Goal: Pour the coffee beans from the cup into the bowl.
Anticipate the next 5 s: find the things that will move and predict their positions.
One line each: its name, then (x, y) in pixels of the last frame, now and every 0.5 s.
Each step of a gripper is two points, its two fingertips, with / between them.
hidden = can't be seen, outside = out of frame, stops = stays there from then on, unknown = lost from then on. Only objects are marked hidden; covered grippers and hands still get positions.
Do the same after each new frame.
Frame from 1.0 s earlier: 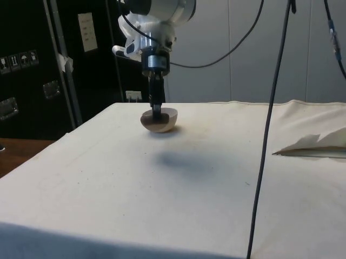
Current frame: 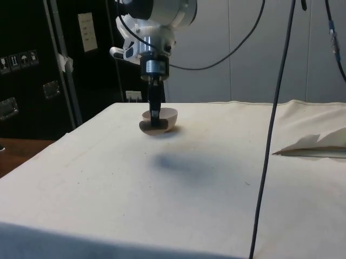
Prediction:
small brown cup: (154, 127) (154, 128) (155, 129) (157, 131) (157, 132) (156, 131) (155, 133) (154, 137) (154, 140) (153, 143) (152, 144)
black robot gripper: (155, 126)/(157, 121) (155, 127)/(157, 122) (156, 129)/(157, 124) (157, 131)/(158, 126) (157, 133)/(159, 128) (157, 134)/(159, 129) (157, 137)/(158, 131) (155, 141)/(157, 135) (155, 145)/(157, 139) (155, 149)/(157, 142) (154, 142)/(161, 127)

